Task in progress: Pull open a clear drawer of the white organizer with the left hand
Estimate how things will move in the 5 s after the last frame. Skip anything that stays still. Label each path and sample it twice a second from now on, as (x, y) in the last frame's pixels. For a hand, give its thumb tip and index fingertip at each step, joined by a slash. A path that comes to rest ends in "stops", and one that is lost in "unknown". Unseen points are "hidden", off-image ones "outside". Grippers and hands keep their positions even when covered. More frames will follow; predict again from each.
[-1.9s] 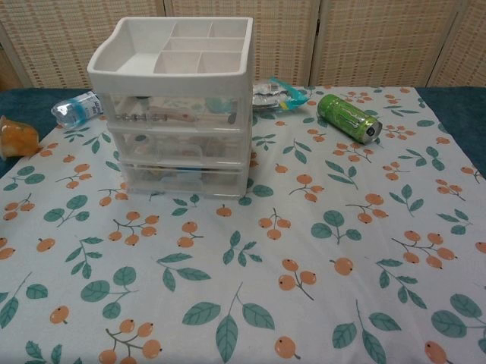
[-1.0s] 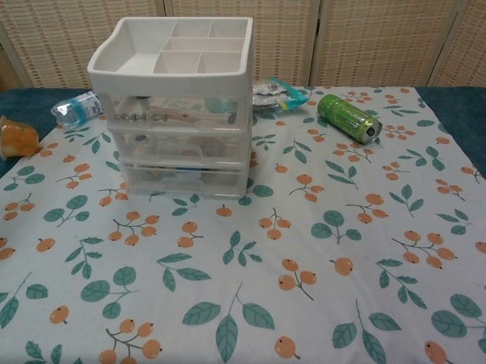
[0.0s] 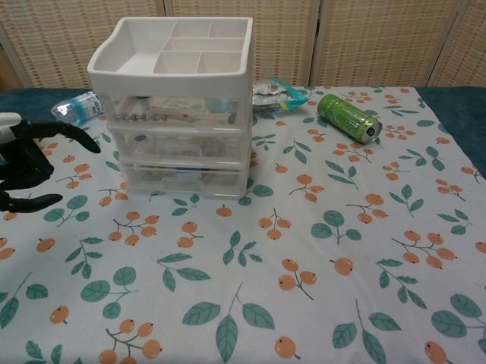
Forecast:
left robot hand: (62, 197)/(99, 151) (130, 208)/(165, 142) (165, 193)/(191, 135) (168, 182)/(185, 128) (177, 176)/(189, 124) (184, 169)/(195, 123) (185, 166)/(197, 123) (187, 166)/(199, 124) (190, 164)/(202, 125) (188, 163)/(202, 127) (182, 165)/(199, 129)

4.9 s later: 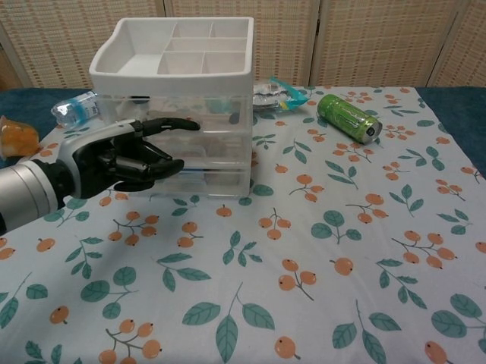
white drawer organizer: (180, 103) (180, 105) (179, 106) (179, 106) (179, 106) (179, 106) (179, 106) (181, 107) (183, 108) (185, 109) (186, 111)
clear plastic drawer: (176, 105) (175, 111) (174, 114) (174, 115) (174, 115) (174, 115) (174, 117) (175, 119) (175, 127) (174, 134) (171, 144)
wooden stick with red band: (174, 118) (171, 123) (169, 127) (169, 127) (169, 127) (169, 127) (169, 129) (172, 131) (171, 138) (167, 146) (162, 158)
left robot hand: (184, 162)/(200, 127) (179, 171)/(197, 133) (173, 179)/(193, 136) (159, 181)/(180, 132) (133, 167)/(162, 106) (129, 158)/(162, 102) (132, 156)/(165, 116) (136, 152)/(169, 121) (126, 161)/(167, 132) (114, 171)/(161, 142) (102, 184)/(154, 155)

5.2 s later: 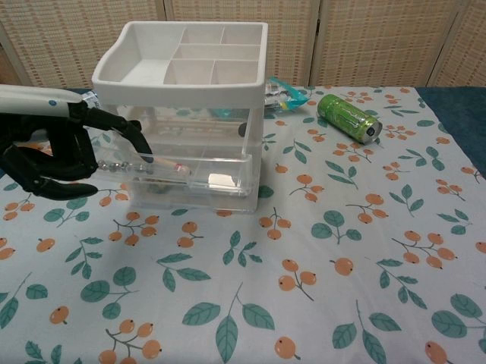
wooden stick with red band: (161, 163) (157, 172) (153, 173) (153, 173) (153, 173) (153, 173) (153, 173) (153, 173) (154, 172) (157, 170) (159, 168)
left robot hand: (98, 190)/(151, 162) (89, 199)/(147, 169) (87, 174)/(145, 140) (95, 111)/(130, 95) (133, 108)/(152, 99) (141, 136)/(163, 122) (138, 150)/(163, 134) (136, 160)/(163, 147) (138, 165)/(165, 150) (143, 166)/(170, 152) (149, 168)/(175, 155)

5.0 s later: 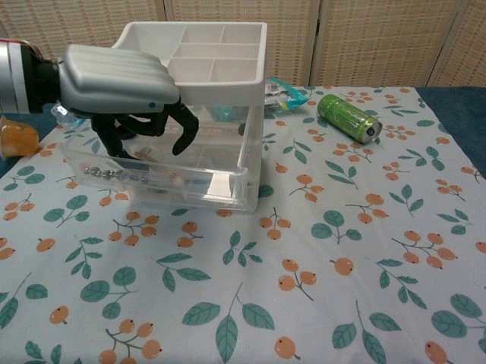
wooden stick with red band: (159, 168) (163, 168) (168, 167) (171, 167) (174, 165) (173, 160) (164, 145) (146, 124) (93, 111) (40, 111) (31, 150)
left robot hand: (149, 168)/(175, 155) (156, 168)/(176, 159) (160, 168)/(178, 162) (165, 169)/(181, 165) (168, 166)/(179, 165) (168, 161)/(178, 160) (160, 146)/(169, 144) (142, 126)/(150, 123) (90, 114)/(98, 110) (39, 115)/(46, 109) (28, 153)/(37, 150)

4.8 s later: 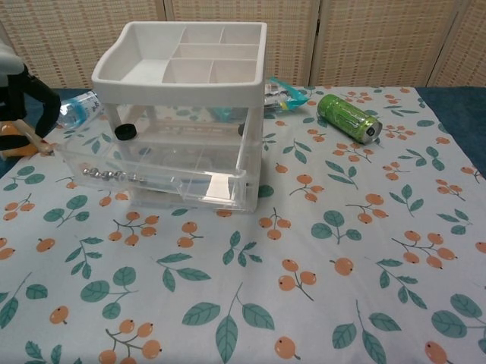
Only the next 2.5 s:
clear plastic drawer: (163, 155) (163, 155) (163, 155) (173, 152) stops
wooden stick with red band: (33, 136) (28, 170) (46, 212) (82, 238) (110, 236) (130, 231)
left robot hand: (30, 140)/(39, 137) (25, 173)/(34, 169) (43, 215)/(51, 212) (78, 239)/(88, 236) (67, 229)/(87, 221) (48, 215)/(79, 202)

